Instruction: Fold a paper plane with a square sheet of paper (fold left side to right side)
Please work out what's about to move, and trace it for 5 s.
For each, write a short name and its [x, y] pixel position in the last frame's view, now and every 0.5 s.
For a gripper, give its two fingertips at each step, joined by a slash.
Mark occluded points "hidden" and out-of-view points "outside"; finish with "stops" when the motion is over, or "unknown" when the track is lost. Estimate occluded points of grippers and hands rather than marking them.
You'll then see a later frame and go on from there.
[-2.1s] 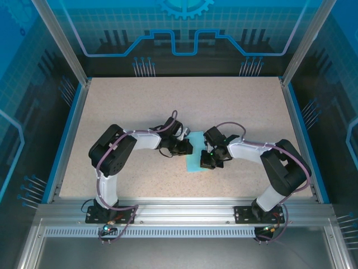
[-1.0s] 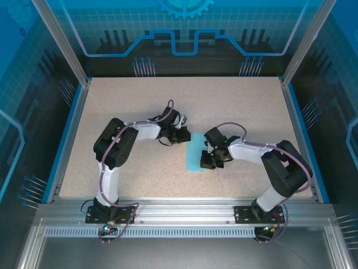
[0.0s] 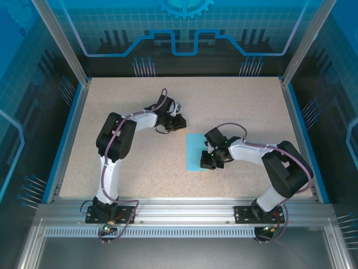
robot's left gripper: [184, 127]/[185, 127] [174, 127]/[176, 126] [178, 146]/[180, 145] [191, 148]/[194, 147] [190, 150]/[193, 149] [190, 150]/[193, 150] [190, 150]/[193, 150] [190, 150]/[193, 150] [188, 148]/[195, 147] [185, 150]/[195, 153] [197, 164]/[210, 175]
robot's right gripper: [203, 167]/[203, 167] [203, 167]/[203, 167] [207, 162]/[212, 162] [215, 156]/[222, 159] [209, 157]/[215, 160] [207, 160]/[213, 163] [206, 164]/[211, 166] [203, 162]/[209, 165] [202, 159]/[207, 161] [199, 147]/[204, 150] [199, 147]/[203, 149]

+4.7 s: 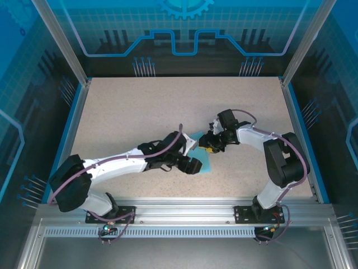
robot's left gripper: [188, 159]/[200, 166] [200, 164]/[214, 176] [198, 162]/[209, 171] [201, 164]/[202, 165] [199, 165]/[199, 165] [197, 163]/[197, 163] [196, 160]/[196, 160] [193, 160]/[194, 160] [190, 160]/[191, 160] [190, 159]/[190, 159] [190, 157]/[190, 157]
robot's right gripper: [199, 147]/[203, 149] [199, 147]/[204, 150] [199, 147]/[203, 150] [200, 148]/[204, 150] [203, 141]/[209, 144] [216, 156]/[220, 158] [209, 170]/[209, 170] stops

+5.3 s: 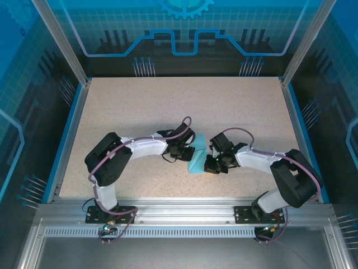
robot's left gripper: [189, 157]/[189, 157] [188, 158]/[188, 158] [188, 159]/[188, 159] [188, 158]/[188, 158] [188, 159]/[188, 159] [188, 159]/[189, 159] [189, 159]/[189, 159] [187, 158]/[190, 159] [189, 159]/[194, 160] [195, 168]/[199, 168] [191, 170]/[195, 171]
robot's right gripper: [206, 170]/[206, 170] [206, 171]/[206, 171] [206, 171]/[206, 171] [205, 164]/[205, 164] [197, 151]/[197, 151] [196, 155]/[196, 155] [199, 158]/[199, 158] stops

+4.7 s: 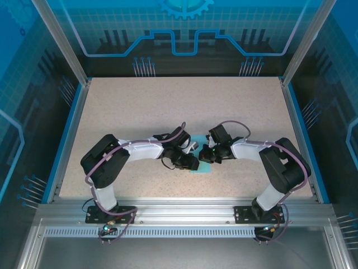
robot's right gripper: [200, 159]/[200, 159] [200, 159]/[200, 159] [200, 159]/[200, 159] [201, 157]/[201, 157] [198, 161]/[198, 161] [196, 164]/[196, 164] [198, 164]/[198, 164] [200, 162]/[200, 162] [204, 158]/[204, 158] [211, 152]/[211, 152] [207, 151]/[207, 151]

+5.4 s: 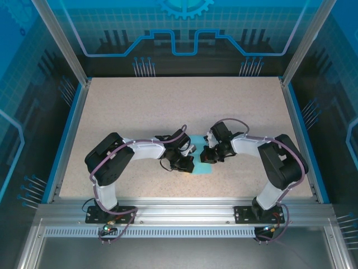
light blue paper: [199, 154] [199, 154] [199, 154] [199, 154] [200, 155] [200, 155] [200, 154] [200, 153] [199, 145] [198, 127] [197, 108]
robot's left gripper: [191, 172]/[192, 172] [194, 169]/[195, 169] [196, 169]/[196, 169] [193, 172]/[193, 172] [185, 174]/[188, 174] [189, 157]/[197, 156] [191, 157]/[192, 157] [189, 157]/[191, 157] [178, 149]/[191, 147] [179, 126]/[188, 122] [190, 119]/[194, 117]
robot's right gripper: [201, 161]/[201, 161] [201, 161]/[201, 161] [201, 161]/[201, 161] [202, 162]/[202, 162] [203, 160]/[203, 160] [205, 153]/[214, 154] [203, 158]/[212, 160] [196, 159]/[203, 161] [196, 154]/[196, 154] [204, 117]/[204, 117] [194, 113]/[194, 113]

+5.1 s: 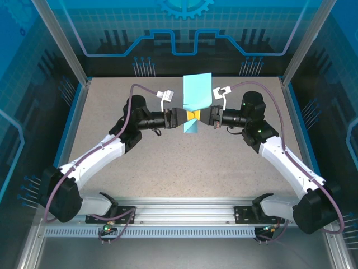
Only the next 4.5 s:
light blue paper: [196, 105] [197, 107] [195, 114] [186, 129] [177, 146] [176, 154] [179, 157] stops
robot's left gripper: [190, 118]/[194, 116] [192, 117]/[192, 117] [190, 119]/[190, 119] [182, 142]/[183, 142] [168, 153]/[168, 153] [178, 163]/[178, 163] [184, 163]/[190, 165] [174, 149]/[186, 148] [162, 158]/[174, 154] [166, 161]/[177, 157]
robot's right gripper: [194, 113]/[194, 113] [194, 115]/[194, 115] [199, 117]/[201, 117] [229, 128]/[246, 131] [243, 139]/[264, 145] [240, 143]/[261, 148] [235, 147]/[255, 153] [216, 150]/[228, 152] [190, 144]/[194, 145] [186, 145]/[189, 146]

